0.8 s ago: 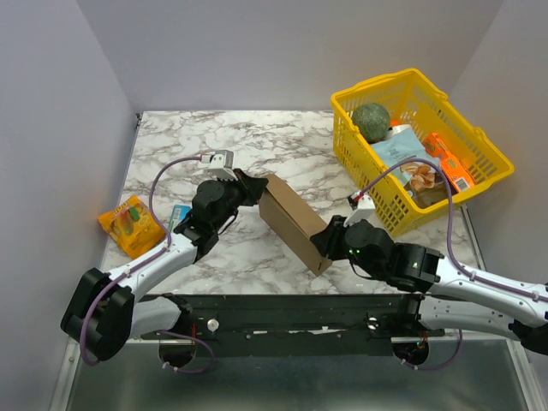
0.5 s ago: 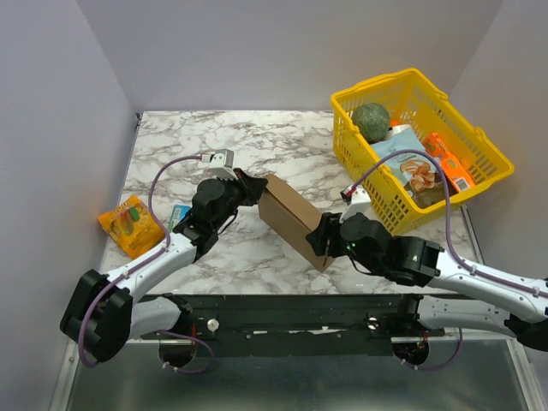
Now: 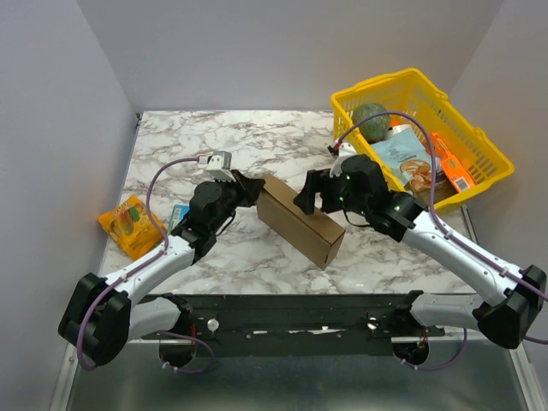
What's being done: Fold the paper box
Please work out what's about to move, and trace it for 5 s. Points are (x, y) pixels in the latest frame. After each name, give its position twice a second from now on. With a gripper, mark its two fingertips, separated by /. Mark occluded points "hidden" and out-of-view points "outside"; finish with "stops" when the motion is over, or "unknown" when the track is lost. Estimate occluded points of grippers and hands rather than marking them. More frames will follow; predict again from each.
robot's left gripper: (261, 183)/(262, 183) (262, 184)/(262, 184) (262, 184)/(262, 184) (262, 183)/(262, 183) (247, 182)/(264, 183) (249, 180)/(266, 179) (260, 183)/(267, 182) (261, 184)/(267, 184) (257, 183)/(263, 182) (262, 191)/(266, 190) (261, 199)/(270, 197)
robot's right gripper: (295, 199)/(320, 194) (277, 179)/(296, 177) (267, 174)/(283, 175) (265, 176)/(280, 178) (267, 179)/(282, 180) (270, 178)/(285, 178) (271, 178)/(286, 178) (271, 177)/(285, 175) (266, 174)/(274, 172) (269, 184)/(280, 180) (278, 202)/(297, 195)

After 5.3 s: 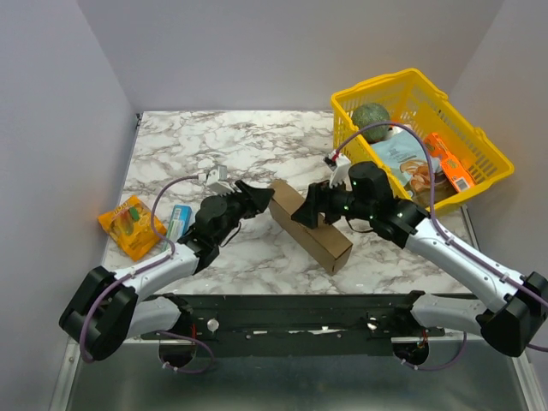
brown cardboard box: (310, 227) (315, 223) (316, 223) (315, 223) (315, 223) (310, 225) (300, 227) (296, 229) (337, 237) stops
robot's left gripper: (262, 198)/(272, 195) (277, 186)/(284, 185) (277, 186)/(284, 185) (276, 186)/(284, 185) (276, 186)/(284, 185) (276, 186)/(283, 185) (276, 184)/(282, 183) (257, 184)/(265, 181) (222, 221)/(243, 214) (212, 188)/(238, 188) (209, 177)/(237, 180)
robot's right gripper: (292, 217)/(311, 209) (321, 231)/(342, 223) (339, 228)/(362, 224) (343, 238)/(361, 236) (346, 243)/(359, 242) (347, 246)/(352, 246) (323, 260)/(327, 259) (281, 259)/(285, 257) (263, 241)/(282, 231) (329, 189)/(354, 183) (364, 171)/(393, 166)

